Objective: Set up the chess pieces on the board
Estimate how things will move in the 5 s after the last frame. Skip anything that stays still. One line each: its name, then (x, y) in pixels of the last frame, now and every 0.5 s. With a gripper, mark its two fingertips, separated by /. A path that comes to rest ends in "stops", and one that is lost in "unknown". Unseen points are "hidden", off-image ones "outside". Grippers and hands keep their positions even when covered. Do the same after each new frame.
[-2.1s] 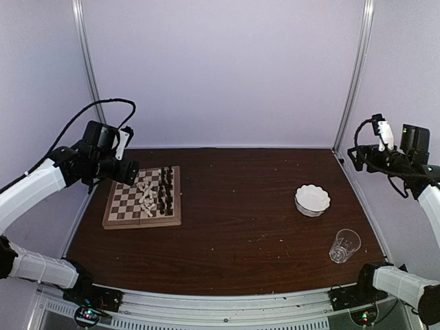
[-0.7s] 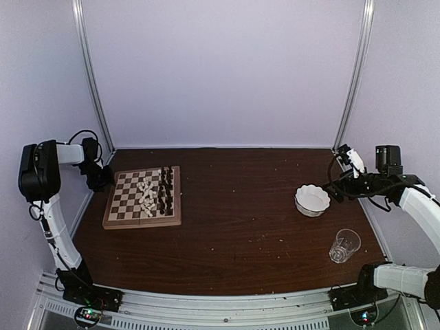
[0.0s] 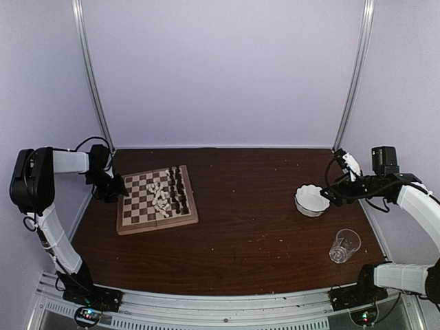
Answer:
wooden chessboard: (156, 199) (161, 200) (166, 201) (171, 204) (176, 210) (180, 215) (181, 216) (181, 216) (181, 216) (181, 216) (191, 221)
white pawn: (167, 173) (170, 173) (172, 173) (174, 175) (174, 179) (174, 183) (175, 184) (175, 184) (175, 184) (175, 184) (179, 189)
white bishop: (151, 186) (155, 187) (159, 188) (163, 191) (166, 197) (170, 202) (170, 203) (170, 203) (170, 203) (170, 203) (180, 209)
white knight: (155, 181) (159, 182) (162, 182) (165, 185) (167, 191) (170, 195) (171, 197) (171, 197) (171, 197) (171, 197) (180, 203)
white pawn: (155, 184) (158, 184) (162, 185) (165, 188) (167, 193) (171, 198) (172, 199) (172, 199) (172, 199) (172, 199) (181, 206)
robot's left gripper: (119, 200)/(129, 195) (127, 207)/(139, 203) (136, 162)/(136, 162) (143, 175)/(143, 175) (145, 184)/(145, 184) (155, 214)/(156, 214) (146, 197)/(146, 197) (143, 196)/(143, 196) (142, 196)/(142, 196) (138, 198)/(138, 198) (149, 208)/(149, 208)
robot's right gripper: (320, 192)/(335, 181) (317, 196)/(330, 186) (321, 194)/(323, 191) (321, 193)/(321, 192) (298, 205)/(298, 205) (294, 210)/(294, 210) (295, 211)/(295, 210) (296, 212)/(296, 211) stops

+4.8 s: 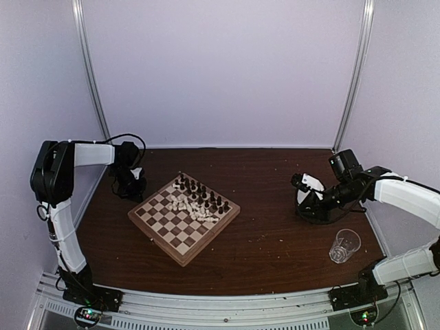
wooden chessboard: (184, 217) (204, 225) (220, 229) (227, 229) stops
white pawn: (175, 186) (186, 196) (195, 203) (199, 206) (200, 206) (200, 206) (200, 206) hidden hidden hidden (199, 204)
white bishop: (173, 205) (194, 214) (212, 220) (217, 222) stops
white knight: (173, 199) (192, 209) (207, 215) (212, 217) stops
white pawn: (174, 201) (193, 212) (210, 217) (215, 219) stops
robot's left gripper: (143, 202)/(143, 202) (163, 223)/(163, 223) (178, 233)/(178, 233) (178, 208)/(183, 210) (180, 194)/(192, 198) (189, 196)/(196, 199) (191, 203)/(198, 208) (193, 205)/(201, 210) (195, 207)/(201, 211) (196, 208)/(200, 211) (192, 212)/(195, 214)
robot's right gripper: (296, 214)/(296, 212) (294, 217)/(294, 215) (293, 218)/(294, 216) (279, 204)/(280, 200) (289, 204)/(290, 198) (310, 203)/(313, 198) stops

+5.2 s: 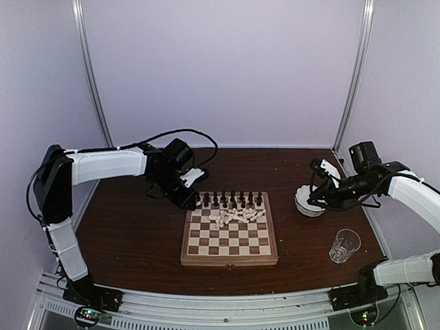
white pawn: (199, 204) (210, 190) (216, 189) (216, 191) (216, 192) (222, 195) hidden hidden (263, 241) stops
robot's left gripper: (192, 208)/(195, 209) (206, 196)/(208, 198) (213, 193)/(214, 195) (214, 195)/(215, 197) (213, 195)/(215, 197) (212, 194)/(216, 198) (199, 183)/(209, 190) (184, 166)/(199, 172) (177, 166)/(192, 172) stops
robot's right gripper: (307, 202)/(309, 197) (258, 188)/(261, 184) (221, 190)/(225, 190) (214, 189)/(216, 190) (214, 191)/(216, 192) (217, 194)/(218, 194) (255, 204)/(255, 202) (268, 234)/(268, 232) (263, 241)/(263, 239) (263, 241)/(263, 239) (264, 242)/(263, 234)

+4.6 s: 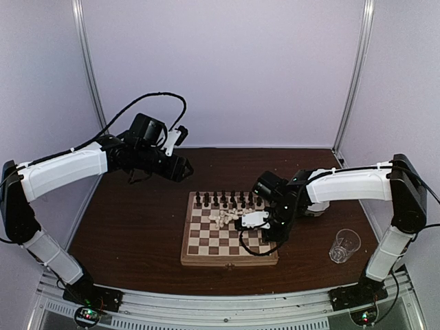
white bishop: (219, 222) (219, 222) (219, 222) (219, 222) (219, 222) (219, 222) (219, 221) (218, 217) (217, 213) (213, 213) (212, 240)
robot's left gripper: (178, 166)/(192, 172) (179, 167)/(193, 173) (203, 196)/(213, 204) (216, 210)/(227, 217) (219, 212)/(225, 217) (221, 214)/(225, 217) (223, 214)/(225, 215) (223, 211)/(225, 212) (222, 203)/(225, 204) (220, 206)/(222, 207) (219, 235)/(221, 238)
robot's right gripper: (264, 242)/(263, 238) (263, 236)/(263, 226) (297, 214)/(299, 206) (298, 214)/(301, 206) (298, 214)/(300, 206) (298, 215)/(301, 207) stops

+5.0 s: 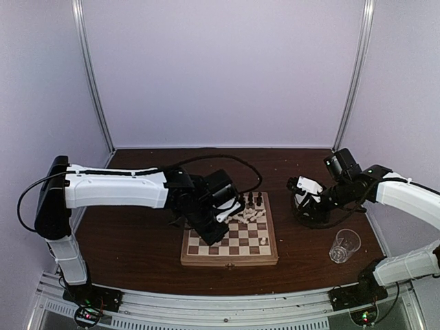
white knight: hidden hidden hidden hidden hidden hidden hidden (213, 218) (213, 218) (213, 218) (216, 200)
white pawn: hidden hidden hidden hidden hidden hidden hidden (209, 220) (209, 220) (209, 220) (213, 205)
robot's left gripper: (218, 237)/(220, 239) (212, 240)/(214, 242) (211, 244)/(213, 246) (213, 244)/(215, 246) (214, 245)/(216, 247) (212, 244)/(217, 248) (214, 223)/(225, 234) (206, 204)/(215, 210) (214, 209)/(222, 214) (216, 212)/(220, 215) (218, 211)/(219, 212)

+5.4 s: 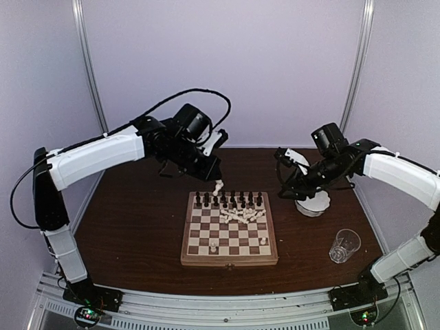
white knight: (219, 183) (216, 173) (217, 170) (218, 165) (207, 159) (198, 212) (198, 238) (203, 248) (202, 249) hidden hidden
white pawn: (217, 190) (215, 183) (218, 180) (219, 176) (232, 186) (276, 189) (285, 190) stops
robot's left gripper: (218, 177)/(220, 178) (213, 168)/(214, 168) (214, 165)/(215, 165) (214, 161)/(216, 160) (204, 157)/(205, 157) (199, 202)/(201, 203) (200, 232)/(202, 233) (203, 242)/(205, 243) (204, 243)/(206, 244) (204, 244)/(206, 245) (199, 241)/(209, 248)
robot's right gripper: (279, 196)/(282, 189) (237, 185)/(242, 185) (218, 179)/(223, 182) (215, 175)/(216, 177) (225, 190)/(226, 191) (274, 189)/(275, 187) (282, 195)/(283, 194) stops

